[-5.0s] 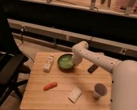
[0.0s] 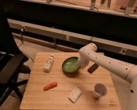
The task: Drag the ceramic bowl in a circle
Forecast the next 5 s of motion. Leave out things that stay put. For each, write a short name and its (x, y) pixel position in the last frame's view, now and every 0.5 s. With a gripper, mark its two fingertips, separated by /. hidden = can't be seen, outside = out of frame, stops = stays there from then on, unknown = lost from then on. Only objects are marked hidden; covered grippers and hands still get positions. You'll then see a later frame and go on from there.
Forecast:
green ceramic bowl: (71, 65) (71, 65) (71, 65) (71, 64) (71, 64) (71, 63) (71, 63) (71, 63) (71, 62) stops
robot's right gripper: (81, 68)/(80, 68) (81, 69)/(81, 68) (81, 69)/(81, 68) (81, 68)/(81, 68) (82, 68)/(81, 68) (81, 68)/(81, 68) (81, 68)/(81, 68) (82, 62)/(81, 61) (77, 62)/(77, 61) (80, 62)/(79, 62) (81, 62)/(80, 61)

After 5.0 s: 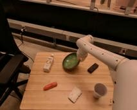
green ceramic bowl: (71, 61) (71, 62) (71, 62) (71, 63) (71, 63) (71, 64) (71, 64) (71, 65) (71, 65) stops
robot's right gripper: (81, 62)/(80, 61) (83, 62)/(82, 62) (82, 62)/(81, 61) (83, 62)/(83, 62) (84, 62)/(83, 62) (84, 62)/(83, 62) (85, 62)/(84, 62) (85, 63)/(84, 63) (81, 64)/(80, 64) (81, 64)/(80, 64) (81, 65)/(80, 65)

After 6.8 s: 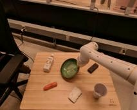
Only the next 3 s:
green ceramic bowl: (70, 68) (74, 66) (78, 63) (81, 61) (78, 62) (77, 63) (76, 64)
robot's right gripper: (80, 67)/(80, 67) (78, 61)/(77, 61) (87, 60)/(85, 59) (92, 60)/(91, 60) (86, 61)/(86, 61) (88, 62)/(88, 62) (84, 62)/(83, 62)

